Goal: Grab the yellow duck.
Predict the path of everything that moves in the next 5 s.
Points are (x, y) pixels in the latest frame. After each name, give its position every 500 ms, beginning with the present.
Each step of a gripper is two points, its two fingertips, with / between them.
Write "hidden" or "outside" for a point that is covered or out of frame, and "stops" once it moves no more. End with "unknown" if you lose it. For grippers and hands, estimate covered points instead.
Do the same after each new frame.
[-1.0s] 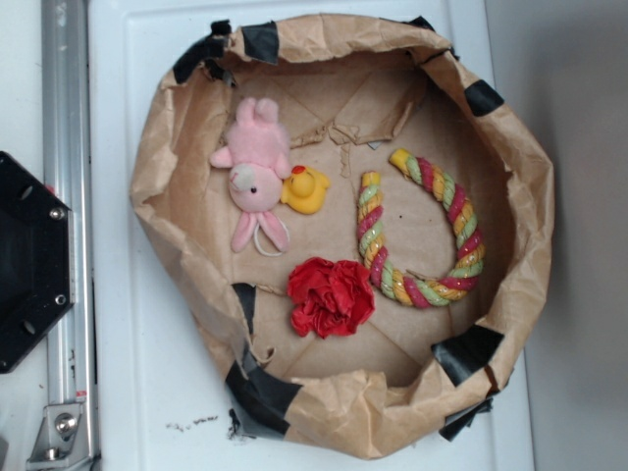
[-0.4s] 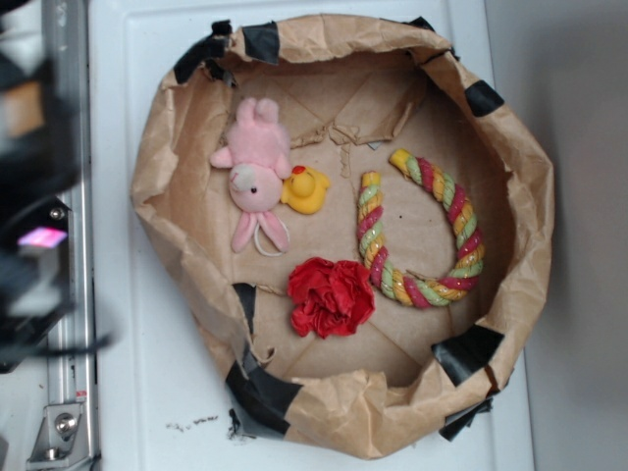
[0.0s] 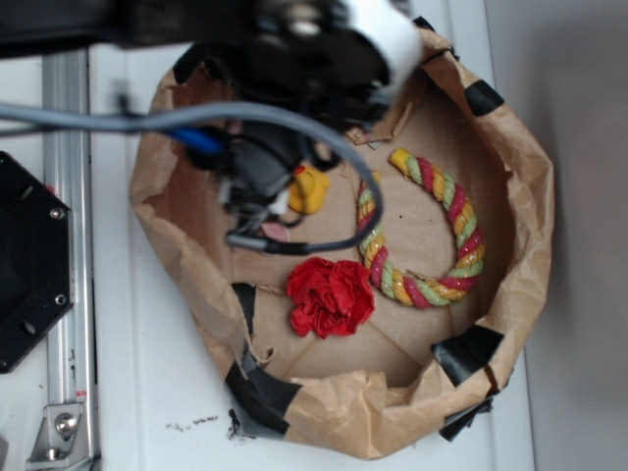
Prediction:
red crumpled paper: (331, 296) (331, 296) (331, 296) (331, 296) (331, 296) (332, 293) (337, 279) (336, 266) (336, 260) (333, 262) (323, 270)
black robot gripper: (286, 106)/(265, 188) (318, 142)/(295, 215) (306, 157)/(286, 230) (306, 157)/(286, 230) (275, 186)/(289, 253) (289, 168)/(305, 238) (302, 155)/(332, 222) (306, 147)/(337, 213) (314, 143)/(341, 204) (313, 150)/(328, 190) (296, 153)/(307, 177)

